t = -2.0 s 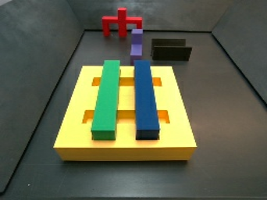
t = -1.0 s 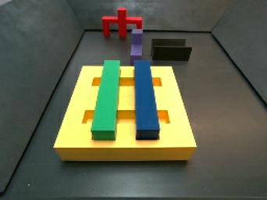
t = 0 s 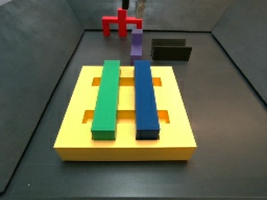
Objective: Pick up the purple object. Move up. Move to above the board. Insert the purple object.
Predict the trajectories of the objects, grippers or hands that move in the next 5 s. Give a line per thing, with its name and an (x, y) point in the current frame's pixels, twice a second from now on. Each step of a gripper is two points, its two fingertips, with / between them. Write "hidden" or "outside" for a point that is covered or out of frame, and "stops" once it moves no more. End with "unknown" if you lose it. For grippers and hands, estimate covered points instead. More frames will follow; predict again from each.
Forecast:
purple three-legged block: (136, 48) (136, 48) (136, 48) (136, 48) (136, 48) (137, 48) (137, 48) (136, 47) (136, 44) (135, 18) (136, 3)
robot gripper: (140, 18)/(125, 9) (139, 30)/(131, 19) (139, 40)/(137, 28) (140, 44)/(138, 31) (137, 45)/(136, 33) (138, 41)/(138, 36) (139, 42)/(138, 36) (137, 40)/(137, 35) (138, 37)/(137, 32) outside outside

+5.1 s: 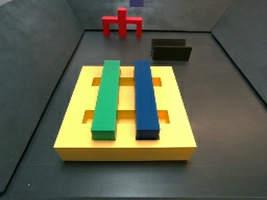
purple three-legged block: (136, 1) (143, 3) (148, 2) (143, 1) (129, 1) (125, 6) (123, 32) (125, 63) (125, 74) (126, 80) (124, 84)
robot gripper: outside outside outside outside outside outside (139, 14)/(108, 12) (140, 47)/(110, 47) (140, 59)/(110, 59) (139, 65)/(110, 67) (137, 70)/(108, 72)

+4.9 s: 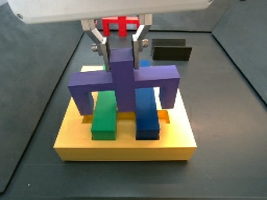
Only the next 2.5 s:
purple three-legged block: (124, 83) (123, 88) (124, 93) (126, 97) (125, 101) (124, 105)
robot gripper: (137, 69)/(108, 71) (136, 74)/(108, 77) (136, 80)/(110, 82) (139, 85)/(113, 86) (138, 89)/(112, 90) (136, 94)/(111, 94)

